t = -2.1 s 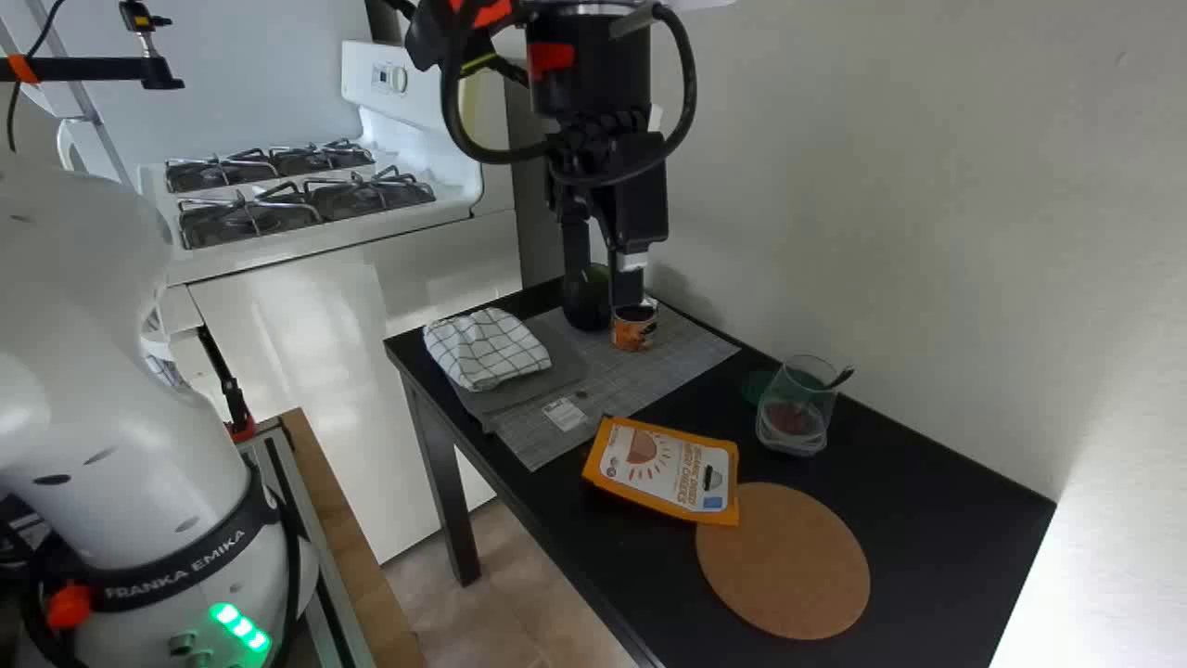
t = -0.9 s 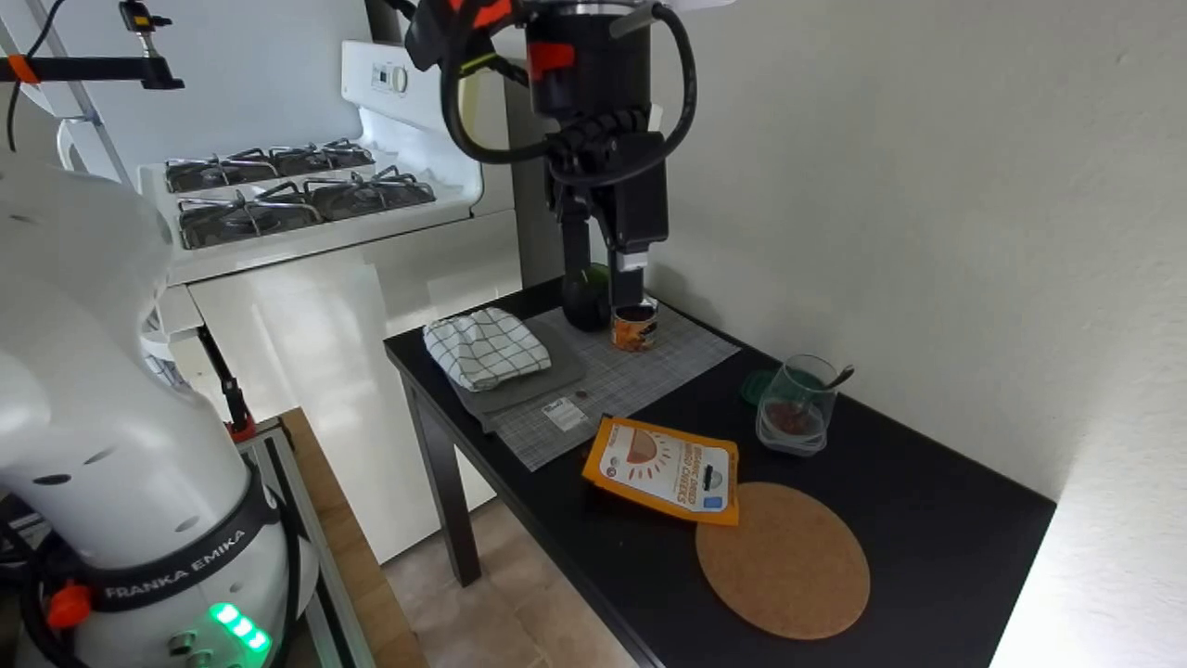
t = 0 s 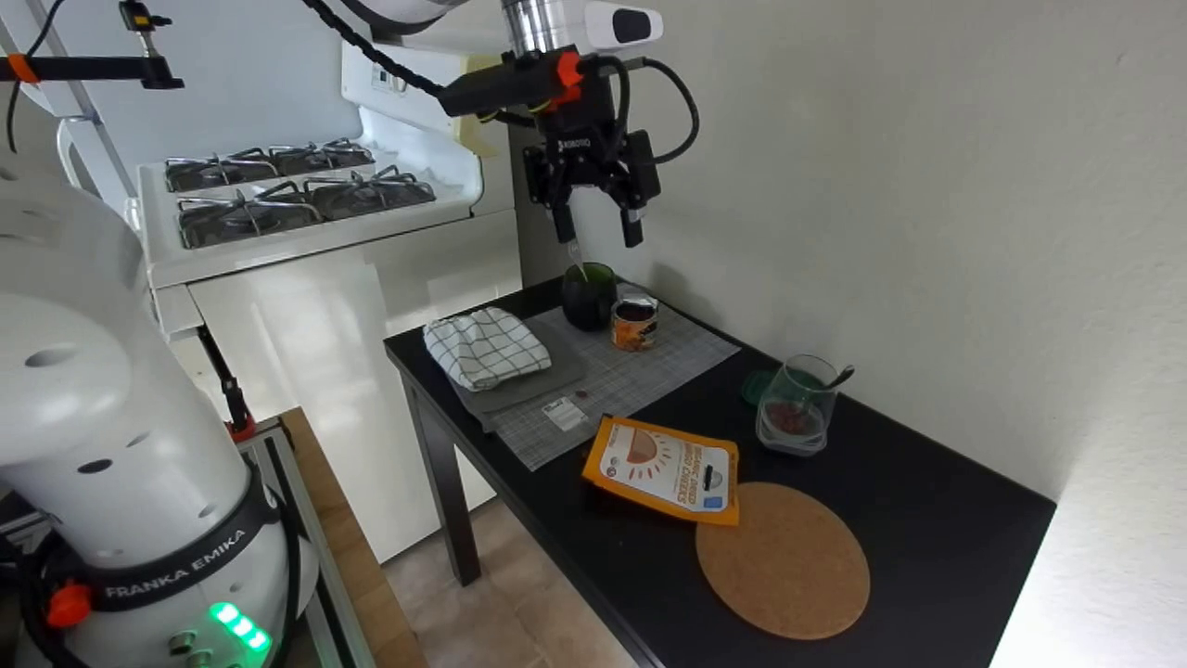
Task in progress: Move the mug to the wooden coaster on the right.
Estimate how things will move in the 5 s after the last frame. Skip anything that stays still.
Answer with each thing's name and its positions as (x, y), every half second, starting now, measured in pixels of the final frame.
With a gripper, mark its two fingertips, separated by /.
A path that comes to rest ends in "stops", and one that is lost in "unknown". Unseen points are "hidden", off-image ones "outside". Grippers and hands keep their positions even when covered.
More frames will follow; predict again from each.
dark green mug: (588, 297) (588, 297) (588, 297) (588, 297) (588, 297) (588, 297) (588, 297) (588, 297) (585, 291) (580, 281) (573, 267)
gripper: (634, 245)/(571, 243) (642, 267)/(577, 266) (654, 251)/(591, 258) (610, 271)/(559, 281) (603, 277)/(557, 285) (609, 279)/(563, 287) (621, 286)/(575, 295) (619, 297)/(582, 305) (608, 304)/(597, 307) (602, 299)/(591, 302) (592, 277)/(581, 279)

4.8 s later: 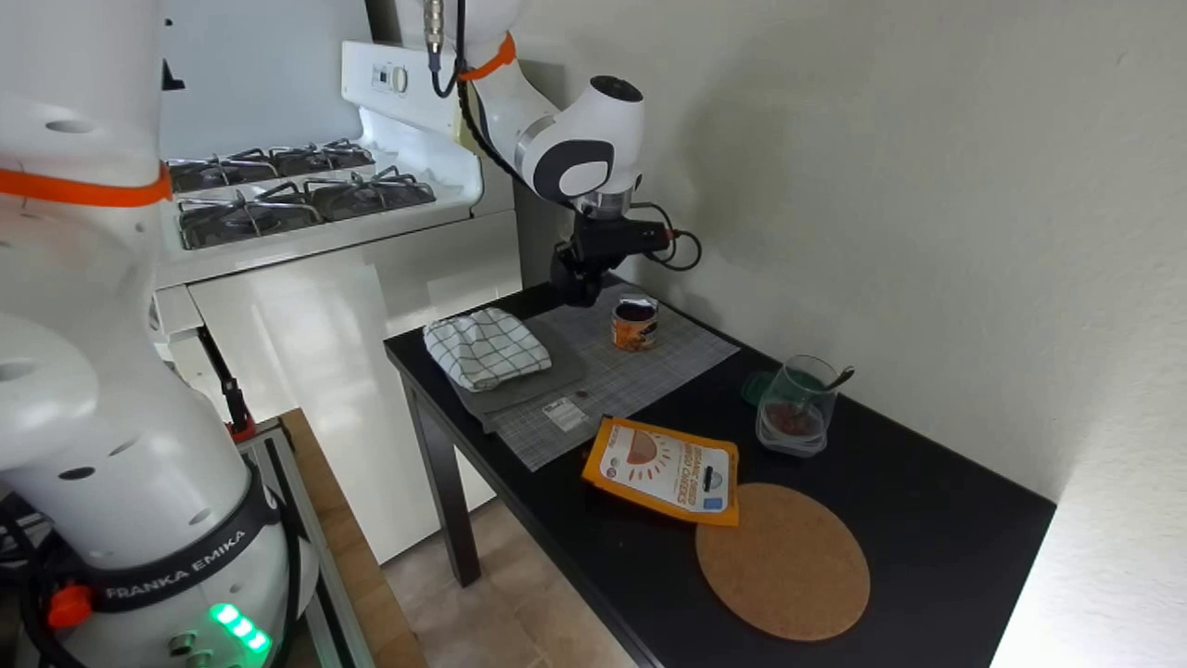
dark green mug: (577, 275) (566, 256) (589, 266) (605, 275) (647, 286) (725, 312) (770, 367) (776, 406) (781, 445) (788, 476) (800, 492)
gripper: (595, 284)/(584, 286) (584, 268)/(572, 269) (612, 275)/(597, 275) (613, 280)/(598, 280) (637, 293)/(621, 292) (730, 321)/(711, 319) (738, 386)/(720, 378) (740, 458)/(725, 443) (735, 483)/(725, 466) (737, 497)/(727, 480) (756, 530)/(746, 511)

